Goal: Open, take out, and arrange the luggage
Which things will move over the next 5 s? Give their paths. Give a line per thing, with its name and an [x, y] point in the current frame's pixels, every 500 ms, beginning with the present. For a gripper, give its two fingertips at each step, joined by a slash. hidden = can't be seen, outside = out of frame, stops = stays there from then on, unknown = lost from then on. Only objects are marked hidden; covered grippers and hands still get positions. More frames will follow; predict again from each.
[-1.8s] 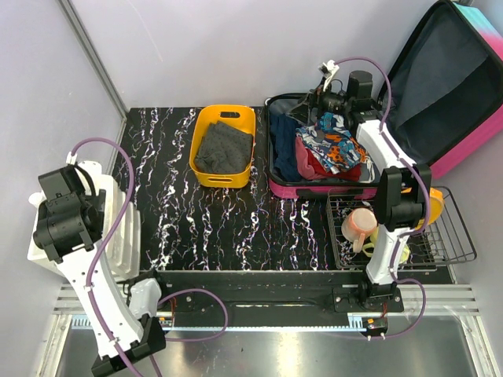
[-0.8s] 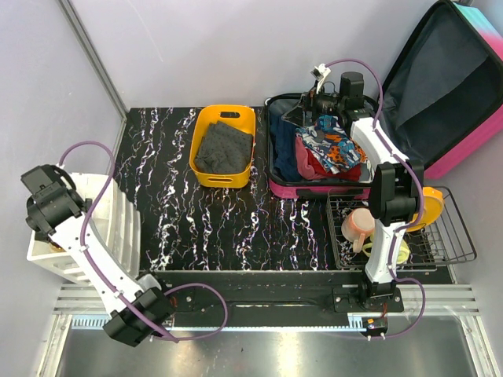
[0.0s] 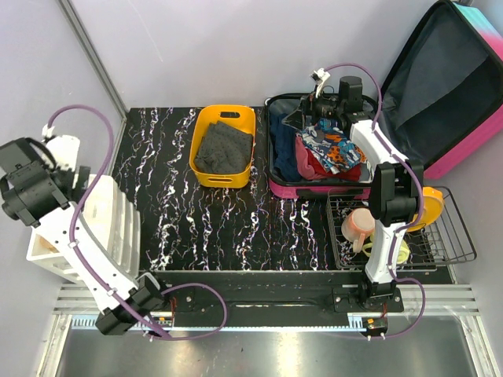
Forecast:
blue and orange patterned shorts: [333, 145] [334, 145] [336, 145] [336, 145] [334, 145] [334, 142] [346, 120] [332, 91] [304, 87] [285, 118] [286, 125]
robot's left gripper: [36, 196]/[73, 201] [152, 157]/[171, 173] [205, 134]/[219, 148] [216, 134]/[230, 147] [218, 134]/[232, 148] [220, 135]/[234, 148] [219, 135]/[233, 148] [204, 130]/[220, 139] [202, 103]/[216, 122] [254, 89]/[256, 121] [266, 94]/[269, 123]
robot's right gripper: [283, 122]/[293, 112] [296, 125]/[313, 114] [324, 137]/[338, 130] [321, 152]/[333, 144] [320, 160]/[329, 151] [327, 154]/[327, 154] [345, 116]/[345, 116] [340, 72]/[340, 72] [305, 73]/[305, 73] [279, 110]/[279, 110] [276, 109]/[276, 109]

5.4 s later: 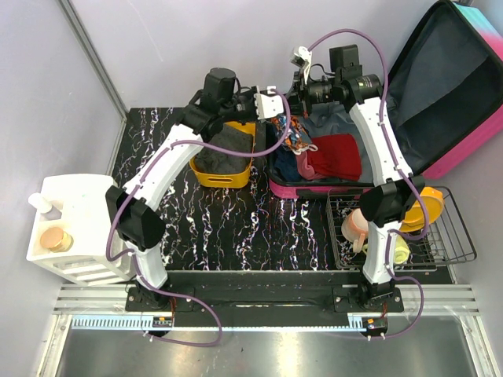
blue and orange patterned shorts: [287, 130] [256, 150] [210, 183] [215, 163] [216, 153] [218, 148] [218, 142] [221, 139] [217, 147] [217, 142] [218, 141]
robot's left gripper: [268, 104]/[268, 106] [240, 120]/[240, 120] [206, 159]/[206, 159] [205, 128]/[205, 128] [212, 112]/[212, 112] [220, 113]/[220, 113] [220, 108]/[220, 108] [226, 109]/[226, 109] [218, 138]/[218, 138] [224, 101]/[224, 101] [208, 125]/[228, 124]
robot's right gripper: [273, 112]/[273, 112] [277, 94]/[283, 79] [284, 82]/[293, 69] [283, 93]/[292, 82] [286, 93]/[296, 82] [290, 95]/[300, 85] [293, 95]/[303, 86] [294, 98]/[304, 89] [295, 101]/[305, 94] [295, 105]/[305, 98] [297, 106]/[308, 99]

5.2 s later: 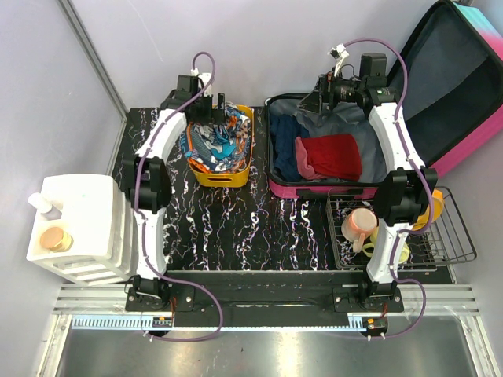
red garment: [332, 156] [332, 156] [332, 156] [332, 156] [332, 156] [333, 151] [334, 140] [333, 145] [332, 149] stops
robot's left gripper: [202, 118]/[224, 120] [197, 124]/[206, 130] [217, 173]/[221, 176] [217, 129]/[231, 141] [218, 122]/[233, 134] [219, 117]/[234, 130] [221, 110]/[236, 124] [222, 108]/[238, 121] [223, 113]/[238, 125] stops
robot's right gripper: [297, 106]/[308, 99] [297, 106]/[308, 99] [305, 120]/[320, 113] [347, 142]/[365, 143] [336, 150]/[351, 153] [342, 144]/[342, 144] [346, 128]/[346, 128] [341, 134]/[355, 131] [329, 154]/[340, 145] [319, 164]/[326, 150] [322, 161]/[325, 154]

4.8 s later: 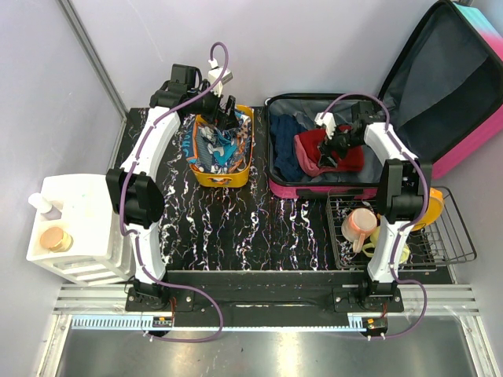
red garment: [332, 149] [332, 149] [332, 149] [331, 148] [331, 152] [332, 152] [332, 151] [331, 144] [326, 136] [312, 131] [292, 136]
robot's left gripper: [223, 113]/[238, 125] [223, 113]/[239, 125] [233, 112]/[247, 128] [276, 110]/[283, 132] [274, 121]/[281, 143] [273, 119]/[280, 141] [271, 120]/[279, 141] [270, 115]/[277, 137] [273, 104]/[280, 129] [288, 105]/[289, 134] [285, 114]/[285, 114]
robot's right gripper: [319, 165]/[325, 151] [324, 156]/[324, 156] [326, 146]/[326, 146] [327, 140]/[327, 140] [323, 159]/[328, 143] [317, 168]/[320, 149] [321, 155]/[321, 155] [329, 137]/[329, 137] [331, 123]/[331, 123] [311, 116]/[311, 116] [294, 117]/[294, 117]

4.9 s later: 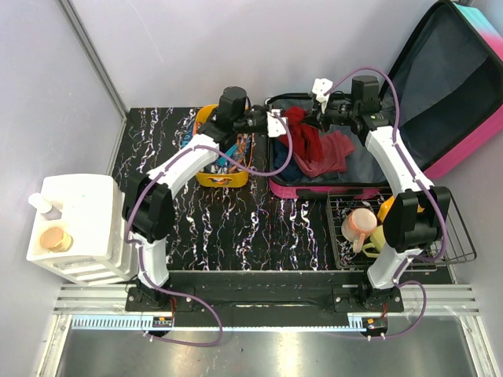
red garment: [301, 134] [267, 144] [240, 152] [228, 153] [228, 148] stops
dusty pink garment: [322, 154] [322, 154] [322, 154] [322, 154] [322, 154] [322, 154] [320, 155] [316, 156] [310, 156] [298, 154] [273, 148]
robot's left gripper: [289, 113]/[289, 123] [259, 115]/[260, 117] [223, 137]/[224, 138] [221, 118]/[222, 119] [222, 117]/[231, 134] [214, 85]/[230, 106] [227, 99]/[241, 119] [286, 116]/[287, 145] [301, 136]/[296, 163] [298, 149]/[297, 151] [270, 127]/[270, 129]
robot's right gripper: [297, 118]/[297, 118] [286, 117]/[295, 90] [290, 113]/[304, 89] [295, 115]/[310, 92] [308, 141]/[323, 129] [304, 158]/[316, 151] [308, 162]/[308, 162] [304, 146]/[304, 146] [300, 147]/[300, 147] [295, 147]/[295, 147] [302, 99]/[316, 84]

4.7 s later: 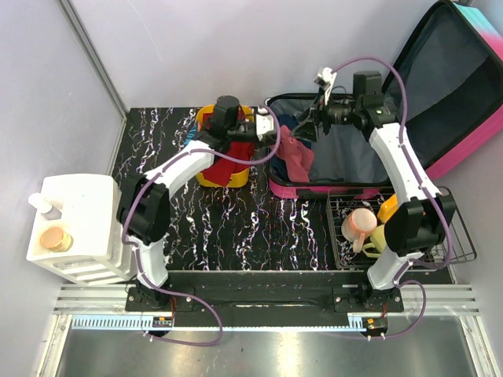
dusty pink garment: [294, 154] [260, 145] [228, 126] [225, 136] [224, 132] stops
robot's left gripper: [287, 137]/[287, 139] [253, 118]/[254, 121] [222, 105]/[224, 106] [212, 121]/[229, 130] [201, 94]/[222, 107] [203, 100]/[224, 113] [204, 100]/[224, 113] [209, 101]/[229, 114] [213, 102]/[233, 114] [222, 106]/[239, 120] [240, 107]/[249, 129]
robot's right gripper: [291, 133]/[298, 119] [307, 92]/[323, 79] [306, 100]/[323, 90] [299, 130]/[314, 126] [276, 133]/[293, 129] [304, 148]/[322, 147] [302, 118]/[318, 122] [297, 138]/[313, 143] [295, 135]/[306, 142] [289, 137]/[289, 137] [289, 120]/[289, 120]

